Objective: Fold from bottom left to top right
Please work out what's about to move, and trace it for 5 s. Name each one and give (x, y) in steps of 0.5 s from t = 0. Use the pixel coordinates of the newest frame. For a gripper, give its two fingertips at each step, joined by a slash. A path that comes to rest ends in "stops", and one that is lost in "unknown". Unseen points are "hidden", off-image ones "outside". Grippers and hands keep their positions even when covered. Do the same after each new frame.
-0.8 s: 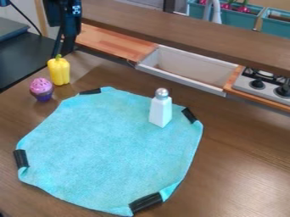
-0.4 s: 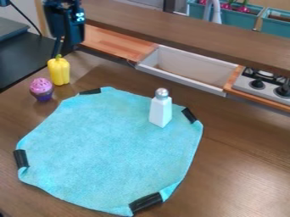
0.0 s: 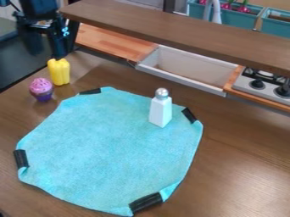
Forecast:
turquoise cloth with black taped corners: (110, 149) (110, 149) (110, 149) (110, 149) (110, 149) (110, 149) (110, 149) (119, 145) (137, 141) (142, 129) (151, 123)
robot gripper: (59, 59)/(35, 54) (45, 88)/(10, 92) (36, 119)/(2, 130) (33, 140)/(0, 153) (36, 147)/(2, 161) (32, 154)/(8, 163) (27, 159)/(17, 162) (38, 129)/(32, 130) (77, 94)/(71, 96) (119, 74)/(113, 76) (145, 70)/(139, 72)

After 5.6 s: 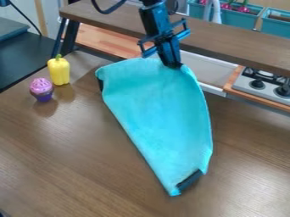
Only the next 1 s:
turquoise cloth with black taped corners: (161, 116) (161, 122) (161, 125)
robot gripper: (178, 66)/(171, 67) (186, 73)/(173, 78) (191, 77)/(174, 85)

